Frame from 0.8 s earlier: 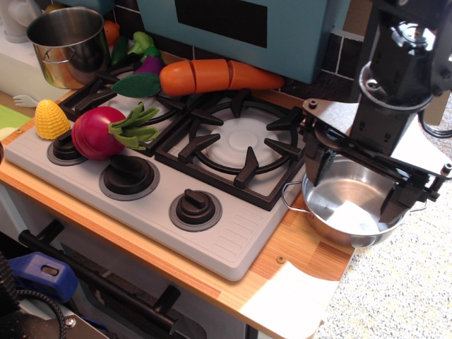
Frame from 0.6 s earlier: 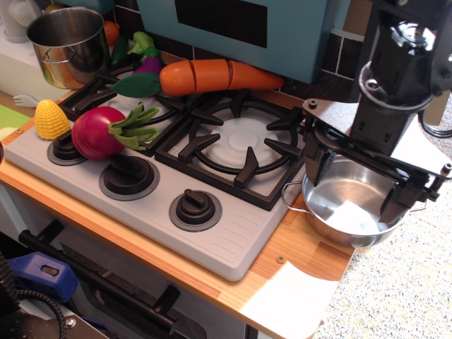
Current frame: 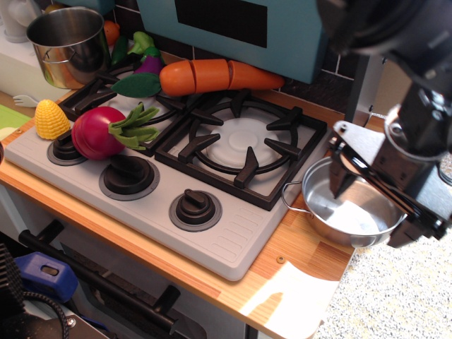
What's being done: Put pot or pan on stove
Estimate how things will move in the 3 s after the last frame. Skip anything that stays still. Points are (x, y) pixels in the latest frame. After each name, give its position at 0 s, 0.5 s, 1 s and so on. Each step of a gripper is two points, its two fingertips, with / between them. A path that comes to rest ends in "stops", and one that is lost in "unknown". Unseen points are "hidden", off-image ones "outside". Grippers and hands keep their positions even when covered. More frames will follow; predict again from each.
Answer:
shallow steel pan: (355, 201) (355, 201) (356, 201) (362, 196) (361, 193) (311, 167) (262, 142)
black robot gripper: (335, 198)/(393, 246) (367, 205)/(419, 250) (378, 217)/(416, 245) (386, 225)/(404, 242) (393, 223)/(405, 239) (339, 198)/(349, 215) (284, 174)/(293, 190)

